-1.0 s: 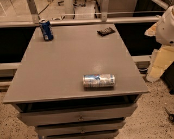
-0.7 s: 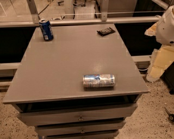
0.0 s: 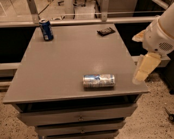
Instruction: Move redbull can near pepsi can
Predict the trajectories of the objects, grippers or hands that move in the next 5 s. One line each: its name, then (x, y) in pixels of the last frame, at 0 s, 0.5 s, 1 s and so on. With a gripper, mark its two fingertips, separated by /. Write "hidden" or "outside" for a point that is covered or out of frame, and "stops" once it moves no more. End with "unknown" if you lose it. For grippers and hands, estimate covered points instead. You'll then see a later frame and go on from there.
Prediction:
silver Red Bull can: (99, 81) (99, 81) (99, 81) (99, 81) (99, 81) (99, 81) (99, 81) (99, 81) (99, 81) (98, 77) (99, 69)
robot gripper: (136, 82)/(133, 39) (122, 81)/(121, 40) (112, 78)/(113, 40) (102, 74)/(104, 38) (92, 71)/(94, 37) (87, 72)/(88, 39) (91, 82)/(89, 48) (93, 89)/(90, 56) (91, 91)/(90, 65) (89, 86)/(90, 68) (89, 76)/(90, 62)

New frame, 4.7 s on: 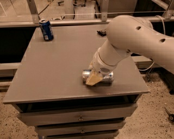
silver Red Bull can: (98, 76) (99, 66) (99, 62) (89, 55) (78, 46) (68, 37) (62, 35) (60, 37) (58, 38) (58, 40) (59, 41)
robot gripper: (89, 84)/(89, 70) (90, 73)/(90, 59) (89, 69)/(90, 55) (80, 62)/(81, 47) (70, 52)/(72, 39) (59, 42)/(62, 31) (54, 39)/(57, 29) (52, 41)/(55, 31) (50, 43)/(53, 32) (49, 45)/(53, 32) (48, 49)/(55, 28)

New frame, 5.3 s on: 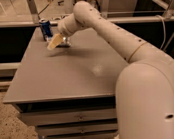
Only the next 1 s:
robot gripper: (49, 49)/(58, 23) (64, 49)/(73, 20) (82, 53)/(92, 18)

